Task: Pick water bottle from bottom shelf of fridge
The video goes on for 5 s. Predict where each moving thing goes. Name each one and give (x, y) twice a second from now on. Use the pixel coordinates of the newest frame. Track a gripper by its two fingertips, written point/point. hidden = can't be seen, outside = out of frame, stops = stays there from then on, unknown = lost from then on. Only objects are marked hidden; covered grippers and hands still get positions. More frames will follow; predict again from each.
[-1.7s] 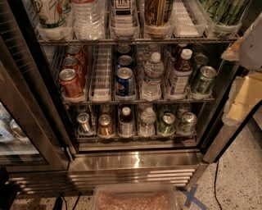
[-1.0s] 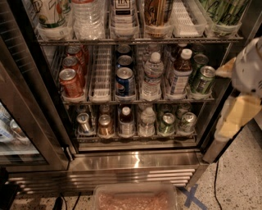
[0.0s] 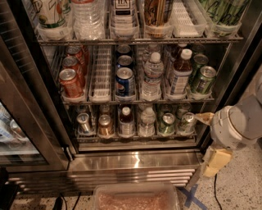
robot gripper with yellow fingers: (202, 175)/(195, 116) (199, 178)/(194, 118) (189, 182)/(191, 124) (180, 176)/(185, 124) (175, 175)/(180, 124) (168, 175)/(176, 125) (157, 174)/(173, 128) (149, 167)/(171, 125) (145, 162)/(172, 125) (142, 161)/(172, 125) (140, 160)/(172, 126)

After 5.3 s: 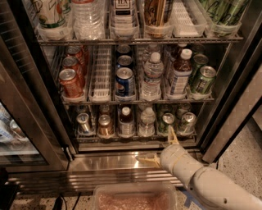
robot gripper with yellow fingers: (137, 158)/(170, 126) (136, 156)/(169, 126) (138, 150)/(166, 128) (139, 142)/(161, 126) (138, 137)/(159, 123) (137, 134)/(159, 121) (136, 131)/(158, 119) (136, 129)/(158, 118) (138, 126)/(159, 117) (137, 124)/(159, 116) (136, 123)/(158, 115)

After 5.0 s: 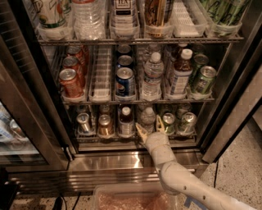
clear water bottle: (147, 122) (147, 122) (146, 122) (146, 122) (146, 122) (146, 119) (145, 118) (152, 123) (156, 127) (158, 132) (155, 140)
clear water bottle: (145, 111) (145, 111) (145, 111) (145, 111) (145, 111) (145, 111) (145, 111) (145, 114) (146, 119) (146, 122) (146, 122)
robot gripper with yellow fingers: (136, 123)/(158, 115) (136, 122)/(156, 115) (137, 122)/(155, 116) (137, 122)/(155, 116) (137, 122)/(155, 116) (137, 118)/(155, 113) (136, 117)/(154, 112) (143, 125)/(162, 118) (147, 131)/(166, 122) (149, 138)/(168, 127) (145, 146)/(165, 135)

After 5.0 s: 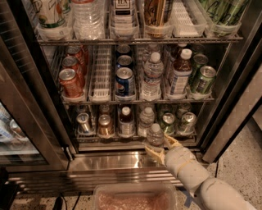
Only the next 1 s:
clear water bottle: (155, 140) (153, 144) (151, 146)
robot gripper with yellow fingers: (145, 146)/(165, 135) (143, 152)/(162, 137) (142, 153)/(160, 137)

